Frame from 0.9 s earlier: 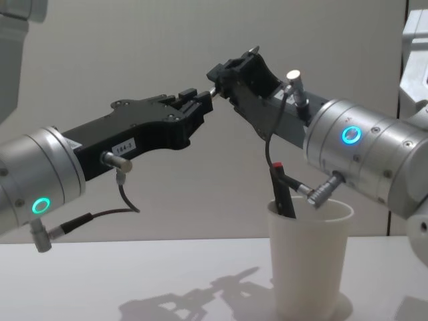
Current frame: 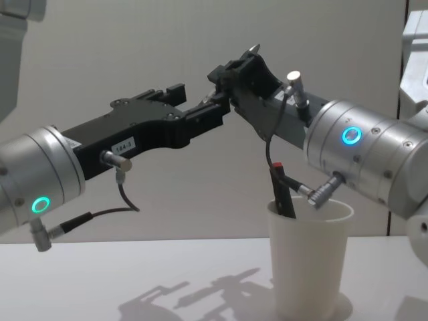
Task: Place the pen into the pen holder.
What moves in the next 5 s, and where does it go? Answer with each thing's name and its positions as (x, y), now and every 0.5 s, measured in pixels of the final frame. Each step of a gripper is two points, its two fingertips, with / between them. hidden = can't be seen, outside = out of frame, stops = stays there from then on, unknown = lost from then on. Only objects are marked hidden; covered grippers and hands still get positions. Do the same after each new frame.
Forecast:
black pen with silver tip: (220, 86) (227, 83) (260, 78) (295, 81) (330, 86) (336, 117) (337, 143) (330, 158) (328, 235) (314, 237) (306, 239)
right gripper: (215, 75)/(230, 67) (221, 72)/(236, 64) (257, 63)/(270, 55) (289, 65)/(300, 60) (320, 71)/(328, 68) (325, 104)/(340, 102) (325, 129)/(344, 126) (317, 140)/(336, 136) (305, 142)/(342, 135) (289, 146)/(358, 132) (319, 94)/(403, 82)

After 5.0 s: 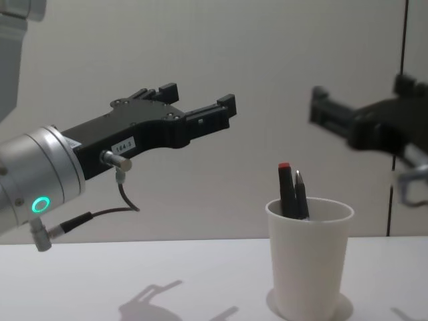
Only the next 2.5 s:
left gripper: (171, 90)/(229, 101) (170, 93)/(229, 104) (167, 108)/(227, 121) (157, 132)/(219, 149) (151, 139)/(213, 158) (150, 140)/(213, 159)
right gripper: (319, 94)/(403, 82) (385, 77)/(427, 68) (387, 110)/(427, 106) (374, 163)/(427, 163) (372, 173)/(427, 174) (372, 174)/(427, 175)

